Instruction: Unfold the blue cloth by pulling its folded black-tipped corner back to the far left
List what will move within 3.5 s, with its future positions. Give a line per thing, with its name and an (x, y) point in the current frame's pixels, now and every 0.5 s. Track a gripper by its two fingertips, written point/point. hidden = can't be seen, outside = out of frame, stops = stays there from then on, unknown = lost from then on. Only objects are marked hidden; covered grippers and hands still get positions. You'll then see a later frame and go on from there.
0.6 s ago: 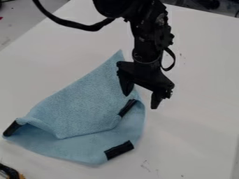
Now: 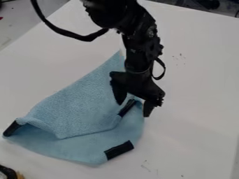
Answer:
blue cloth with black tips: (87, 117) (86, 117) (86, 117) (85, 114) (84, 111) (81, 108) (71, 105) (71, 106)
black robot gripper: (119, 105)/(146, 117) (119, 109)/(135, 115) (118, 113)/(124, 114) (94, 93)/(100, 93) (71, 73)/(77, 72) (51, 56)/(56, 55) (44, 53)/(50, 52) (42, 46)/(49, 49)

